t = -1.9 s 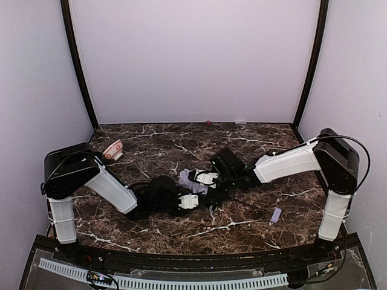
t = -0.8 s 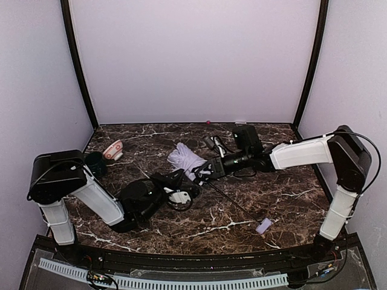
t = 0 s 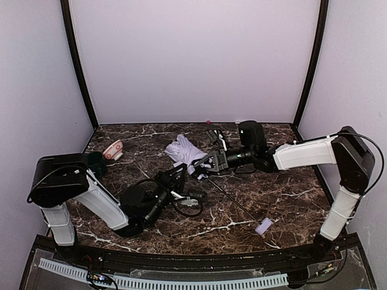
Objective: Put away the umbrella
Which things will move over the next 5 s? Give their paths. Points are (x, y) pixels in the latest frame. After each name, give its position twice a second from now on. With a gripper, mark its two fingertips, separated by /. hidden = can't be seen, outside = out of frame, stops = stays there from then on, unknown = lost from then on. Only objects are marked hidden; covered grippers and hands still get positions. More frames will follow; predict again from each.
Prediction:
lavender folding umbrella: (202, 173) (201, 167) (201, 164) (197, 157) (198, 149) (199, 138) (199, 136) (200, 137) (201, 139) (206, 142) (209, 144)
robot's left gripper: (186, 166)/(186, 166) (187, 162)/(187, 162) (185, 154)/(185, 154) (181, 160)/(182, 161) (168, 153)/(178, 166) (179, 143)/(182, 155) (184, 137)/(184, 145) (181, 137)/(182, 141) (183, 142)/(183, 142) (184, 147)/(184, 147) (187, 142)/(187, 142)
robot's right gripper: (195, 166)/(196, 166) (195, 160)/(196, 161) (194, 156)/(194, 156) (188, 151)/(188, 150) (192, 145)/(192, 143) (196, 132)/(195, 129) (195, 135)/(194, 132) (195, 138)/(194, 135) (197, 138)/(196, 134) (199, 137)/(200, 135) (204, 139)/(204, 137)

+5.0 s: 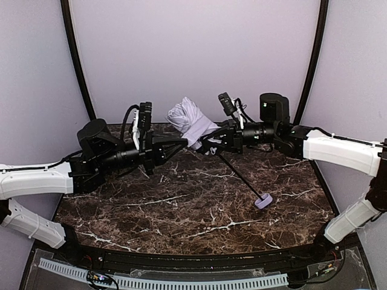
robot's left gripper: (187, 142)/(187, 142) (182, 145)/(182, 145) (189, 146)/(189, 146) (191, 147)/(191, 147) (189, 137)/(189, 137) (184, 140)/(184, 140) (185, 137)/(185, 137) (182, 124)/(187, 130) (168, 136)/(178, 147) (176, 108)/(189, 119) (182, 118)/(196, 121)
robot's right gripper: (203, 138)/(203, 136) (207, 139)/(207, 138) (210, 137)/(209, 136) (208, 141)/(208, 139) (205, 138)/(205, 136) (203, 141)/(202, 139) (203, 141)/(202, 138) (202, 143)/(201, 140) (204, 143)/(204, 140) (203, 134)/(206, 131) (193, 143)/(196, 139)

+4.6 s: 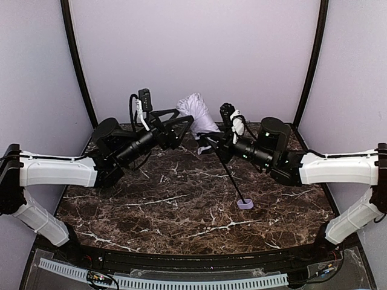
lavender folding umbrella: (211, 140) (204, 144) (197, 147) (191, 153) (193, 153) (199, 145) (200, 161) (202, 177) (203, 182) (205, 171) (216, 164)
robot's left gripper: (178, 110)/(192, 118) (182, 117)/(196, 120) (189, 120)/(192, 121) (185, 125)/(188, 128) (195, 131)/(197, 138) (208, 123)/(210, 129) (211, 89)/(213, 97) (215, 170)/(216, 176) (212, 176)/(213, 186) (187, 133)/(194, 154) (171, 140)/(184, 158)
robot's right gripper: (201, 134)/(204, 131) (191, 145)/(194, 141) (188, 148)/(192, 143) (196, 169)/(206, 144) (200, 161)/(202, 139) (188, 150)/(190, 138) (187, 115)/(188, 108) (198, 184)/(199, 178) (199, 194)/(200, 189) (198, 179)/(199, 175) (209, 163)/(214, 160)

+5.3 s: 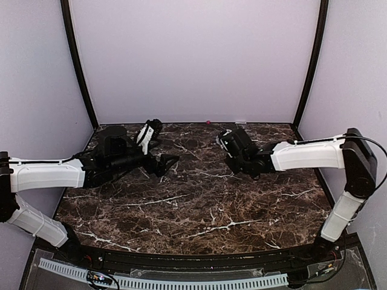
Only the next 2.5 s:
lavender folding umbrella: (233, 150) (224, 165) (215, 181) stops
robot's left gripper: (162, 141)/(179, 158) (159, 144)/(176, 160) (159, 146)/(176, 163) (138, 144)/(157, 153) (86, 156)/(108, 153) (74, 160)/(96, 159)
robot's right gripper: (233, 156)/(239, 151) (207, 192)/(220, 171) (194, 197)/(204, 174) (249, 138)/(266, 137) (295, 147)/(313, 152) (304, 151)/(323, 158)

